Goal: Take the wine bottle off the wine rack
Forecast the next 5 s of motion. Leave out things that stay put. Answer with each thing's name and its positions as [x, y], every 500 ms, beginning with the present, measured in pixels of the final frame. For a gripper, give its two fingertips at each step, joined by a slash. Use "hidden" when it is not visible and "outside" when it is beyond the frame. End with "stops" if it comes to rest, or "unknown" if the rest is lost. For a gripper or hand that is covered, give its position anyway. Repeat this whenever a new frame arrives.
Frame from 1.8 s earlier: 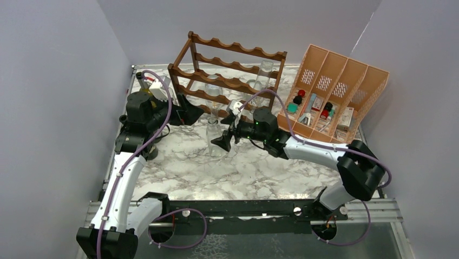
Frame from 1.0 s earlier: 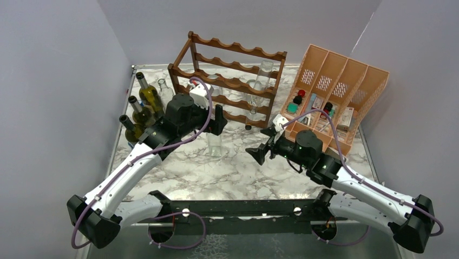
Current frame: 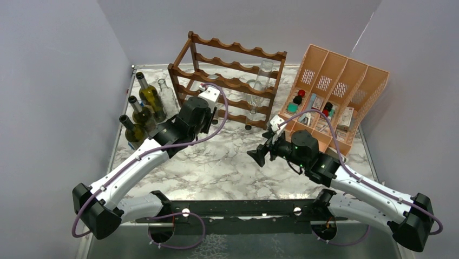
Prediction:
robot's left gripper: [201, 115]/[208, 118] [165, 99]/[172, 99] [162, 98]/[169, 97] [160, 98]/[172, 97] [155, 87]/[179, 85] [206, 102]/[224, 105] [241, 114]/[257, 119] [244, 110]/[259, 113] [248, 110]/[261, 110] [251, 110]/[260, 110] [251, 109]/[257, 109]
robot's right gripper: [248, 151]/[262, 135] [249, 151]/[263, 135] [250, 152]/[264, 136] [250, 151]/[265, 135] [253, 144]/[270, 132] [263, 129]/[285, 122] [274, 129]/[297, 124] [281, 131]/[303, 127] stops

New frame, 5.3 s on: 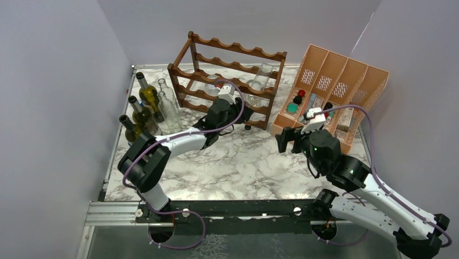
clear glass bottle: [259, 84] [253, 100] [249, 107] [246, 111] [243, 114] [241, 115] [239, 116] [236, 117] [230, 129] [203, 140] [180, 136]
robot's left gripper: [246, 110]/[252, 110] [240, 116]/[246, 116] [236, 122]/[241, 122] [234, 124]/[239, 124] [232, 125]/[237, 125] [231, 125]/[236, 125] [228, 125]/[234, 125] [213, 119]/[231, 122] [183, 93]/[207, 97] [176, 97]/[200, 100] [158, 96]/[183, 99]
robot's right gripper: [277, 134]/[300, 130] [267, 136]/[288, 126] [258, 130]/[277, 115] [251, 128]/[259, 110] [243, 121]/[248, 104] [241, 114]/[245, 101] [239, 113]/[242, 103] [234, 118]/[237, 108] [223, 136]/[225, 123] [196, 149]/[197, 134] [166, 138]/[170, 126]

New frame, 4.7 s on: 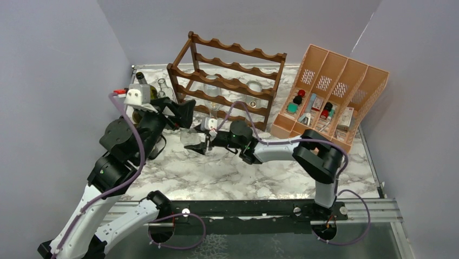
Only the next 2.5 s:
clear glass bottle: [189, 136] [174, 137] [172, 136] stops
robot's left gripper: [169, 97]/[194, 99] [159, 98]/[184, 101] [160, 101]/[183, 104] [161, 104]/[184, 106] [174, 101]/[198, 104] [181, 97]/[204, 99]
robot's right gripper: [184, 146]/[186, 132] [158, 137]/[163, 125] [155, 134]/[162, 122] [165, 140]/[176, 123] [221, 150]/[238, 136] [295, 105]/[317, 108]

